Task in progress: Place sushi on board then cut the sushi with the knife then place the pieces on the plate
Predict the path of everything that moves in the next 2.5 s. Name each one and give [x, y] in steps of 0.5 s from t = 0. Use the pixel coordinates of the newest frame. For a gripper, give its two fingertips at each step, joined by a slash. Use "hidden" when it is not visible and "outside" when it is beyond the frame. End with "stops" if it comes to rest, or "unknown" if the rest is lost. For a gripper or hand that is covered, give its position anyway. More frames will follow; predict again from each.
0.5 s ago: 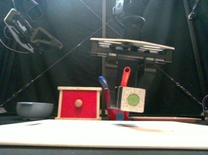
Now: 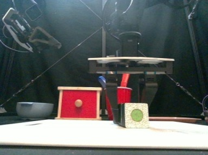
robot's left gripper: [54, 42]/[54, 42] [53, 44]/[53, 44] [52, 45]/[52, 45] [53, 46]/[53, 46] [54, 48]/[54, 48] [53, 50]/[53, 50]
robot's right gripper: [116, 109]/[146, 110] [110, 91]/[137, 93] [119, 63]/[137, 67] [120, 50]/[130, 57] [122, 50]/[126, 57] [119, 65]/[122, 72]

